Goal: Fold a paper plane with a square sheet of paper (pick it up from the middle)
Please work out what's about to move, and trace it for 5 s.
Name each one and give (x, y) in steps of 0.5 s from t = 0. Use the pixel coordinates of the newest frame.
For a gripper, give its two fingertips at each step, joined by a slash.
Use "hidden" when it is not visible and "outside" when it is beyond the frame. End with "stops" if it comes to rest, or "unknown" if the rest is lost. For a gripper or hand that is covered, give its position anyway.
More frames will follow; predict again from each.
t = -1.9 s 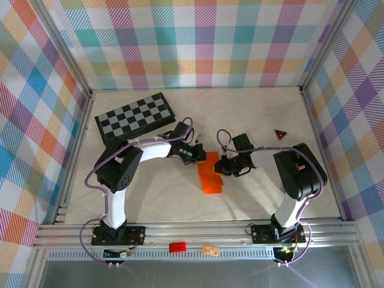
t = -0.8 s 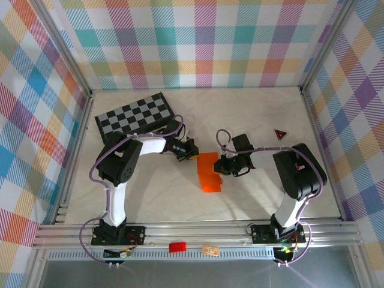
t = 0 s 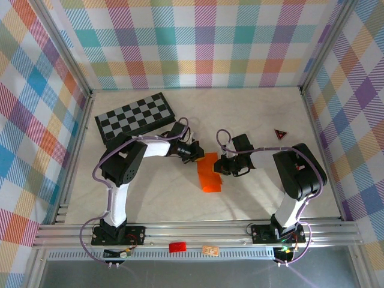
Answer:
robot's left gripper: (204, 157)/(204, 157) (195, 149)/(195, 149) (203, 156)/(203, 156) (204, 174)/(204, 174) (198, 178)/(198, 178) (206, 179)/(206, 179) (198, 183)/(198, 183) (204, 179)/(204, 179) (199, 186)/(199, 186) (200, 182)/(200, 182) (202, 187)/(202, 187)

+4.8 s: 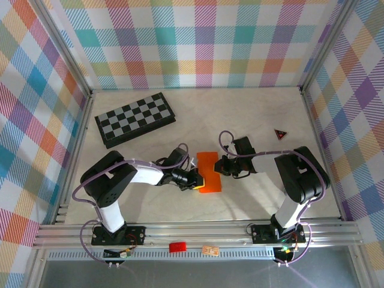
robot's left gripper: (204, 185)/(204, 185) (194, 193)/(194, 193) (208, 183)/(208, 183) (198, 194)/(198, 194) (205, 184)/(205, 184) (202, 191)/(203, 191) (197, 191)/(198, 191) (204, 156)/(205, 156) (205, 155)/(206, 154) (204, 158)/(205, 157) (204, 158)/(205, 158)
robot's right gripper: (215, 171)/(216, 171) (216, 171)/(216, 171) (216, 171)/(216, 171) (216, 171)/(216, 171) (215, 171)/(216, 171) (215, 171)/(216, 171) (215, 170)/(215, 170) (219, 159)/(224, 161) (222, 174)/(227, 175) (218, 179)/(225, 182) (216, 182)/(221, 186)

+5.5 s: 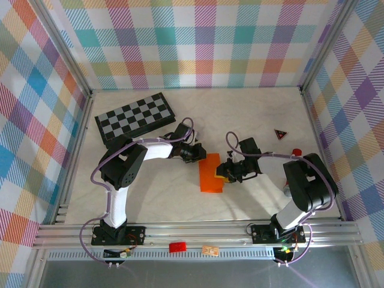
robot's left gripper: (204, 158)/(206, 158) (201, 158)/(207, 156) (194, 155)/(201, 155) (197, 164)/(204, 164) (202, 169)/(210, 173) (211, 179)/(222, 195) (209, 175)/(218, 188) (210, 175)/(216, 185) (212, 179)/(213, 181) (212, 176)/(212, 176) (214, 176)/(214, 176)
robot's right gripper: (215, 176)/(218, 178) (217, 175)/(217, 176) (215, 172)/(217, 173) (215, 167)/(217, 169) (216, 168)/(217, 169) (216, 168)/(217, 168) (216, 168)/(217, 168) (216, 168)/(217, 168) (215, 166)/(218, 169) (229, 160)/(235, 166) (232, 164)/(239, 169)

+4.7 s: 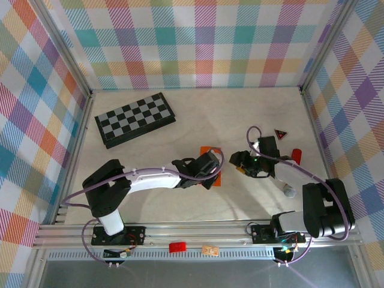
robot's right gripper: (230, 162)/(237, 167) (232, 165)/(239, 170) (230, 168)/(231, 169) (220, 177)/(220, 177) (216, 175)/(216, 175) stops

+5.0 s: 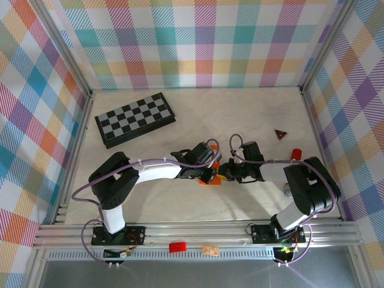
robot's left gripper: (212, 174)/(213, 175) (214, 173)/(214, 173) (215, 174)/(215, 174) (215, 174)/(215, 174) (216, 174)/(216, 174) (215, 175)/(215, 175) (211, 174)/(211, 174) (207, 175)/(207, 175) (205, 174)/(206, 174) stops
robot's right gripper: (216, 174)/(217, 174) (220, 174)/(221, 175) (226, 176)/(228, 176) (222, 181)/(222, 181) (225, 182)/(225, 183) (220, 178)/(221, 178) stops

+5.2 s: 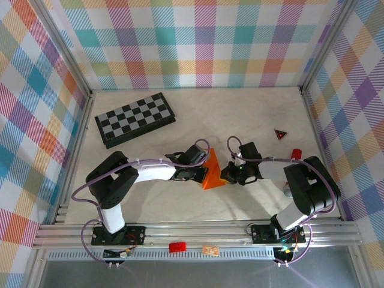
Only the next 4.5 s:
robot's right gripper: (221, 179)/(221, 179) (221, 179)/(221, 179) (221, 179)/(221, 179) (221, 179)/(221, 179) (221, 179)/(221, 179) (221, 178)/(221, 178) (218, 171)/(218, 172) (208, 169)/(209, 169) (210, 174)/(211, 175) (215, 168)/(215, 168)

